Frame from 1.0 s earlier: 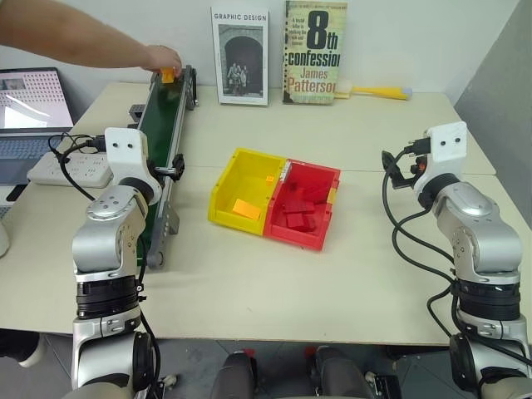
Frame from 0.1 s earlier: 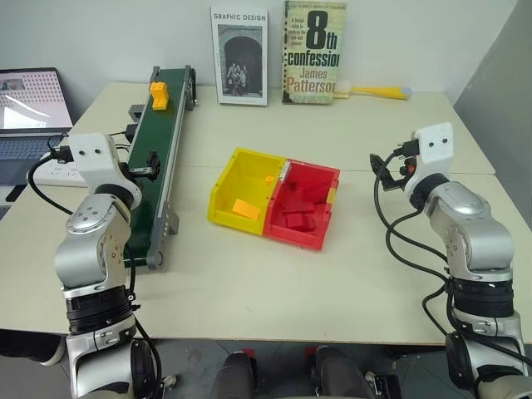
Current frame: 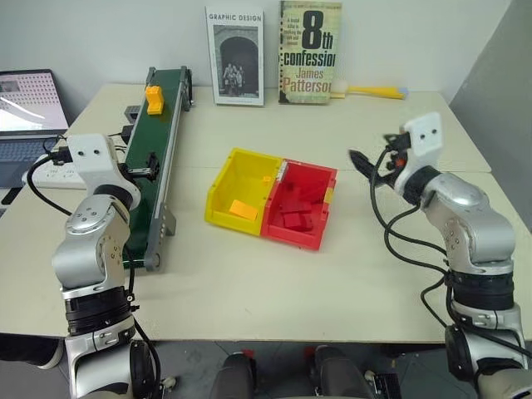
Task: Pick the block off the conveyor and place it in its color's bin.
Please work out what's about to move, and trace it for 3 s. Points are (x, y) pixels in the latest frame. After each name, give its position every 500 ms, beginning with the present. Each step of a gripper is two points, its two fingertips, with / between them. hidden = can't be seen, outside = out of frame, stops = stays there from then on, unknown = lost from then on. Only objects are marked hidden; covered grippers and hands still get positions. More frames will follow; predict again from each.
yellow toy block: (155, 100) (154, 116) (149, 136) (143, 160) (138, 185) (197, 153) (239, 190)
left gripper: (104, 155)/(153, 154) (101, 158)/(149, 156) (100, 160)/(148, 158) (111, 163)/(146, 161) (123, 167)/(144, 165) (198, 136)/(216, 137) (244, 159)/(263, 170)
right gripper: (350, 151)/(385, 136) (295, 184)/(310, 146) (294, 182)/(309, 144) (295, 180)/(311, 143) (297, 179)/(313, 141) (309, 185)/(327, 145) (315, 189)/(336, 149)

